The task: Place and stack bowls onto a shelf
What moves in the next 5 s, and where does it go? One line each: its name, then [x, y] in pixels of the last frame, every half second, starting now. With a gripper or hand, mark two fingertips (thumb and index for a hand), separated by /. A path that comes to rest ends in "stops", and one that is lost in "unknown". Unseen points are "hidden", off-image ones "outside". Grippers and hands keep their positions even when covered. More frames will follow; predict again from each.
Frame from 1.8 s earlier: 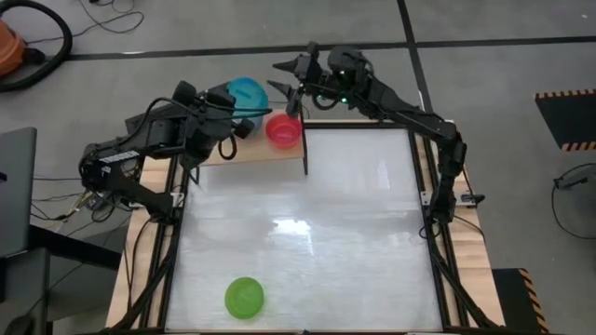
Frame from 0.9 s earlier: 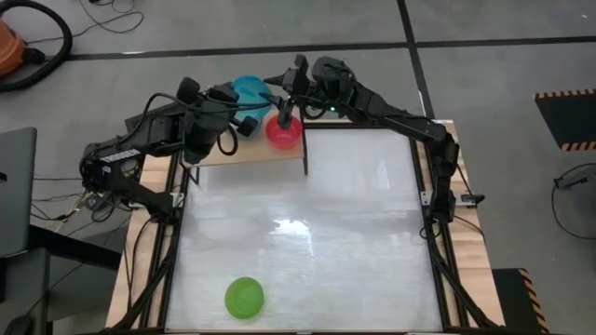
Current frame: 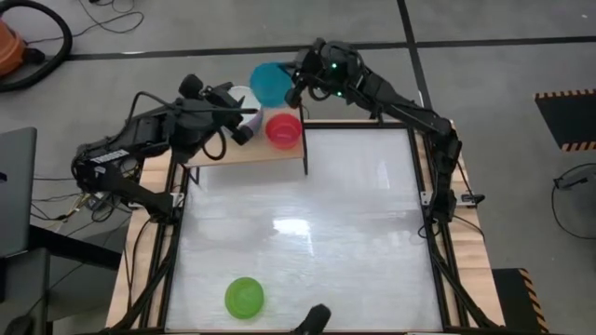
translucent blue bowl: [272, 85] [281, 114] [283, 116] [285, 118] [287, 121] [285, 126] stops
robot's left gripper: [233, 87]/[242, 96] [213, 91]/[225, 101] [217, 106]/[228, 117] [217, 109]/[227, 119] [217, 109]/[227, 119] [217, 109]/[227, 120] [219, 200]/[224, 210] [236, 257]/[239, 266] [245, 280]/[251, 289] [236, 268]/[241, 278] [231, 270]/[235, 279]
robot's right gripper: [279, 66]/[280, 66] [289, 96]/[289, 96] [291, 108]/[291, 108] [292, 109]/[293, 109] [292, 109]/[293, 108] [289, 108]/[290, 105] [294, 94]/[295, 91] [305, 102]/[307, 99] [310, 110]/[311, 107] stops

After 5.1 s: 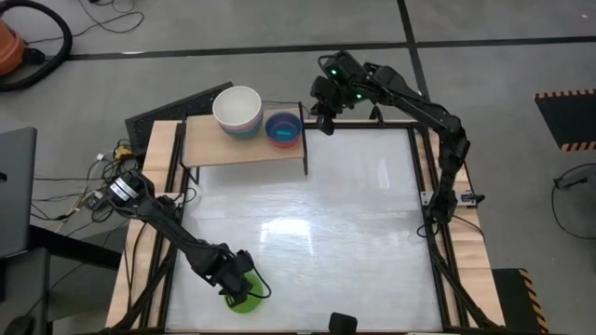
translucent green bowl: [243, 292] [250, 238] [254, 186] [256, 134] [258, 82] [277, 67] [282, 65] [289, 64] [286, 84] [283, 104] [283, 116]
robot's left gripper: [233, 276]/[236, 283] [240, 244]/[240, 244] [243, 151]/[243, 151] [228, 99]/[228, 99] [234, 73]/[234, 73] [256, 53]/[256, 53] [262, 51]/[262, 51] [268, 51]/[270, 53] [245, 37]/[261, 57] [218, 54]/[237, 75] [208, 59]/[228, 80]
robot's right gripper: [310, 114]/[312, 111] [315, 116]/[316, 113] [309, 103]/[310, 99] [296, 103]/[297, 97] [287, 91]/[289, 85] [293, 72]/[301, 61] [300, 60]/[307, 52] [305, 56]/[305, 56] [305, 55]/[305, 55] [289, 94]/[289, 93] [294, 103]/[295, 103]

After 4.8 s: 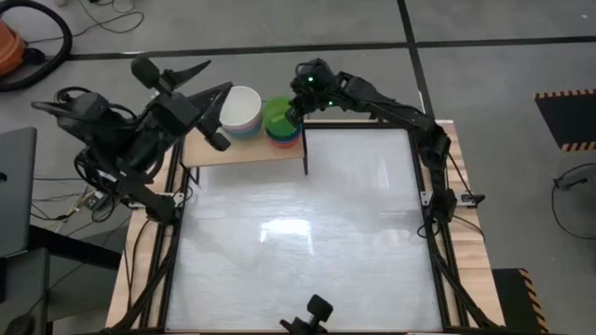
translucent green bowl: [281, 116] [285, 116] [287, 119] [284, 124] stops
robot's left gripper: [209, 59]/[229, 80] [208, 59]/[228, 80] [207, 59]/[227, 80] [208, 60]/[228, 80] [207, 60]/[227, 80] [168, 67]/[182, 89] [192, 131]/[202, 144] [195, 150]/[200, 160] [206, 168]/[208, 178] [210, 177]/[213, 187] [228, 202]/[228, 212]
robot's right gripper: [289, 104]/[289, 104] [296, 105]/[296, 105] [295, 106]/[295, 105] [291, 112]/[291, 112] [287, 106]/[293, 100] [348, 60]/[352, 51] [418, 119]/[420, 108] [403, 145]/[403, 139] [399, 155]/[398, 151] [386, 163]/[385, 159] [384, 167]/[383, 163]

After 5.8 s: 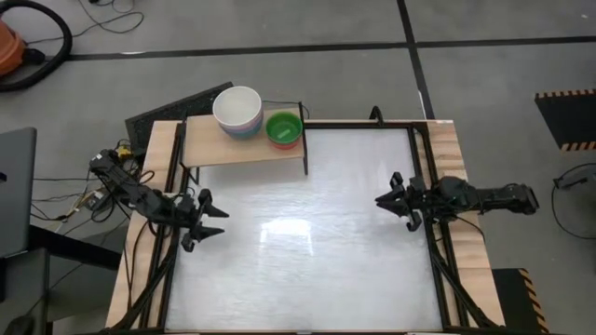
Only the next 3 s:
human hand: outside outside outside [34, 330]/[29, 320] [38, 331]/[33, 321] [43, 332]/[39, 323] [48, 333]/[44, 324]

